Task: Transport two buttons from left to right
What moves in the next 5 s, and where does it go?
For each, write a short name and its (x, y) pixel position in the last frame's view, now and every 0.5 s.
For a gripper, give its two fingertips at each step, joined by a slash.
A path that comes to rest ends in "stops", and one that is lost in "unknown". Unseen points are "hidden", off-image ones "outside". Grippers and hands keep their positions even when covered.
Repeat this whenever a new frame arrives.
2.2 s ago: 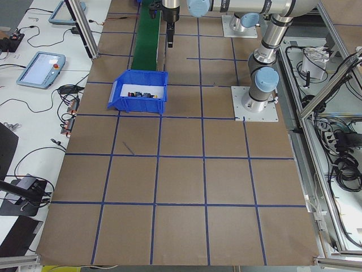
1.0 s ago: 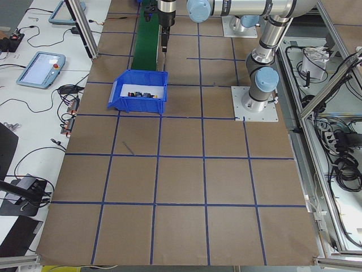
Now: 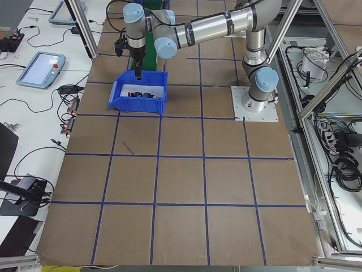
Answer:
red-capped push button: (135, 95) (135, 95) (135, 95) (135, 95) (135, 95) (135, 95) (135, 88) (135, 80) (137, 71) (139, 62) (140, 55)
robot's left gripper: (139, 80)/(141, 68) (134, 88)/(135, 77) (133, 94)/(135, 82) (135, 95)/(136, 84) (137, 98)/(138, 88) (139, 99)/(140, 90) (137, 97)/(138, 93) (140, 83)/(140, 79) (143, 68)/(142, 64) (144, 58)/(143, 54) (145, 55)/(144, 52)

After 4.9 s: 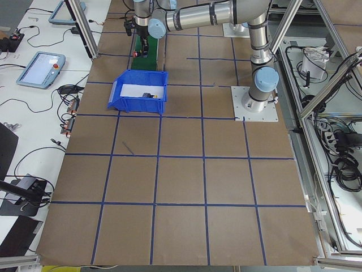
robot's left gripper: (145, 55)/(144, 52) (144, 57)/(143, 53) (144, 57)/(141, 49) (137, 65)/(136, 55) (137, 78)/(139, 68) (142, 88)/(145, 77) (146, 92)/(149, 82) (149, 96)/(152, 85) (149, 99)/(152, 88) (148, 99)/(151, 88) (146, 101)/(150, 90)

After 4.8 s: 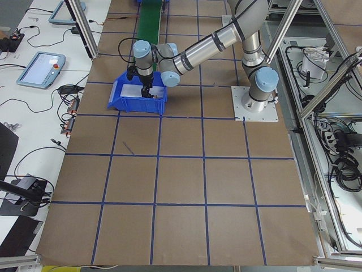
yellow-capped push button: (150, 96) (150, 96) (149, 87) (147, 77) (145, 68) (142, 58) (141, 55) (142, 57) stops
robot's left gripper: (147, 100)/(151, 89) (146, 102)/(149, 92) (145, 98)/(146, 93) (143, 85)/(144, 80) (138, 67)/(138, 62) (136, 58)/(136, 54) (136, 58)/(136, 54) (140, 60)/(139, 55) (138, 60)/(137, 54) (135, 62)/(134, 51) (141, 60)/(143, 51)

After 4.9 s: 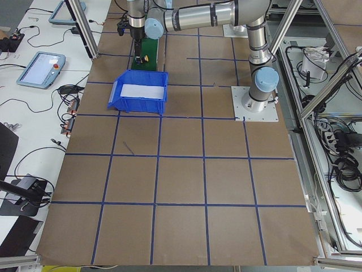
red-capped push button: hidden hidden (144, 33) (144, 32) (143, 28) (143, 24) (143, 22) hidden hidden hidden hidden
yellow-capped push button: (143, 59) (142, 58) (142, 57) (142, 55) (142, 54) (142, 52) (143, 51) (143, 50) (143, 48) stops
robot's left gripper: (139, 61)/(140, 52) (152, 61)/(154, 51) (155, 64)/(157, 54) (156, 66)/(159, 55) (151, 58)/(155, 47) (149, 49)/(154, 38) (160, 46)/(164, 34) (169, 41)/(172, 29) (169, 45)/(172, 33) stops
robot's right gripper: outside (156, 8)/(157, 1) (151, 20)/(151, 13) (148, 29)/(148, 21) (147, 32)/(147, 25) (145, 30)/(145, 27) (144, 16)/(144, 13) outside outside outside outside

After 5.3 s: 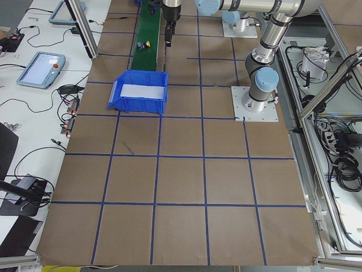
yellow-capped push button: (144, 45) (144, 43) (144, 42) (144, 41) (144, 39) (144, 38) (145, 37) (145, 35) (145, 34) stops
robot's left gripper: (169, 47)/(172, 35) (171, 49)/(174, 37) (172, 50)/(175, 38) stops
robot's right gripper: outside outside outside outside outside outside outside outside outside (144, 15)/(144, 10) (142, 26)/(142, 21)

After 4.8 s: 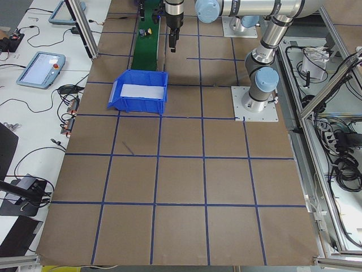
robot's right gripper: (143, 21)/(143, 17) (142, 29)/(142, 24) (143, 32)/(143, 26) (142, 30)/(142, 27) (141, 13)/(141, 10) outside outside outside outside outside outside

